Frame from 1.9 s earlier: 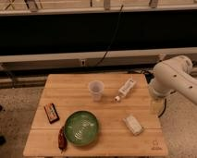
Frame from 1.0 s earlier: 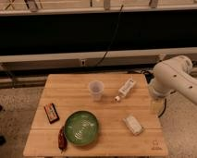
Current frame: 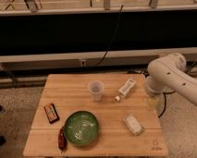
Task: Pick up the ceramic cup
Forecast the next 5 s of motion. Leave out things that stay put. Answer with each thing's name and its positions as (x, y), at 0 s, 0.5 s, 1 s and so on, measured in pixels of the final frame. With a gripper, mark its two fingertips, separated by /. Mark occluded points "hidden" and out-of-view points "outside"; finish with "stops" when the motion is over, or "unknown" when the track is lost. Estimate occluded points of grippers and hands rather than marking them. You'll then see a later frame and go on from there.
robot's right gripper: (149, 110)/(143, 88) (137, 100)/(130, 80) (132, 96)/(123, 76) (125, 93)/(115, 75) (119, 94)/(107, 77) (115, 94)/(103, 79) (112, 96)/(100, 81) (110, 98)/(97, 83) (109, 99)/(96, 85) (108, 98)/(95, 85) (108, 98)/(94, 84)

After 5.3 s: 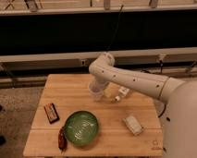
translucent plastic cup: (97, 90) (97, 90) (97, 90) (97, 90) (97, 90) (97, 90) (97, 89) (96, 89) (96, 88) (96, 88) (95, 87)
robot's right gripper: (107, 98)/(94, 84) (107, 97)/(93, 84) (107, 97)/(93, 85) (107, 97)/(93, 85) (107, 97)/(93, 85) (107, 97)/(92, 85) (107, 97)/(92, 85) (107, 96)/(92, 85) (106, 96)/(92, 85) (106, 96)/(92, 85) (102, 92)/(96, 88)

